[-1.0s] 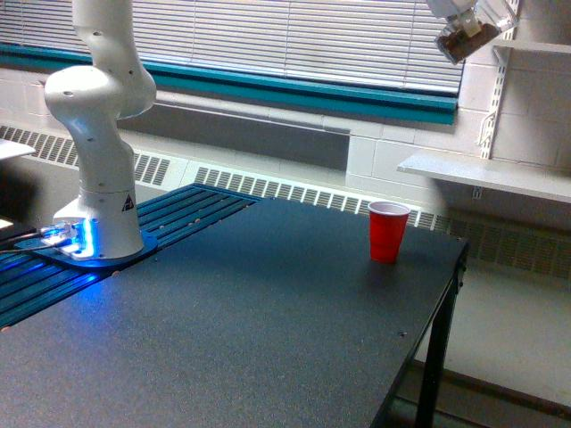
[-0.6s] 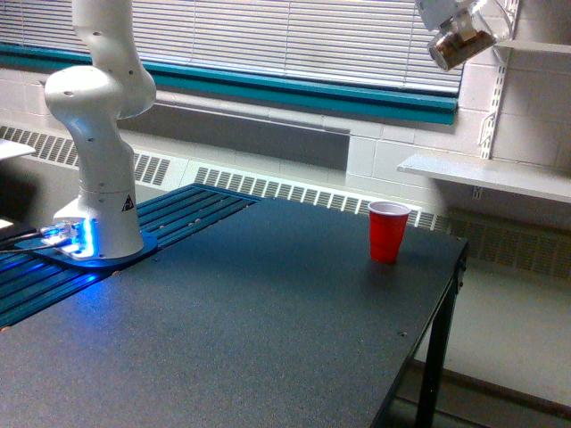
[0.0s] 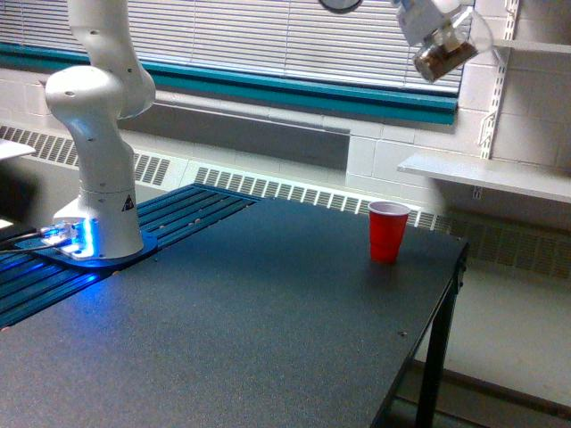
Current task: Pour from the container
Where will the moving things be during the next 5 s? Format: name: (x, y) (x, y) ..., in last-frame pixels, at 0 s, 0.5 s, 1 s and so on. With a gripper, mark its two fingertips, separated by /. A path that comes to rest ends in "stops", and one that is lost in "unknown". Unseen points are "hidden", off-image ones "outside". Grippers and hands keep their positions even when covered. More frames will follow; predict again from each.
clear plastic cup: (454, 45) (420, 67) (386, 102) (361, 136) (359, 148) (364, 161) (365, 174) (363, 181) stops
brown pellets: (444, 62) (411, 85) (378, 116) (352, 149) (350, 161) (354, 173) (355, 185) (352, 192) stops
gripper: (449, 53)/(447, 54) (415, 74)/(413, 74) (378, 113)/(376, 113) (356, 142)/(354, 143) (352, 154)/(350, 154) (357, 166)/(355, 166) (362, 178)/(360, 178) (356, 187)/(354, 187) stops

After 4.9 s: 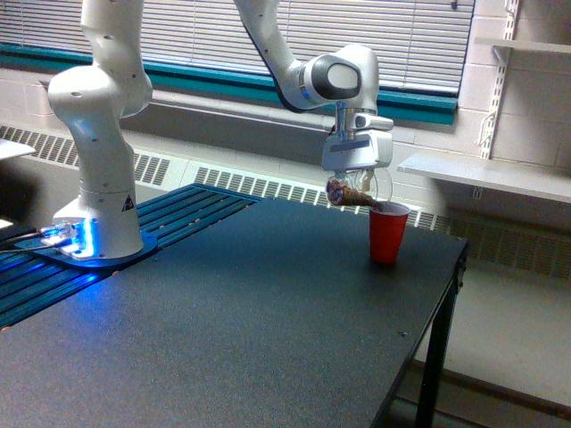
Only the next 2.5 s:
clear plastic cup: (360, 185) (361, 183) (363, 181) (364, 179) (362, 176) (360, 171)
brown pellets: (350, 196) (354, 194) (357, 194) (361, 195) (366, 196) hidden
gripper: (354, 191)/(352, 191) (356, 187)/(353, 187) (357, 185)/(354, 185) (358, 183)/(356, 183) (356, 180)/(353, 180) (355, 171)/(353, 171)

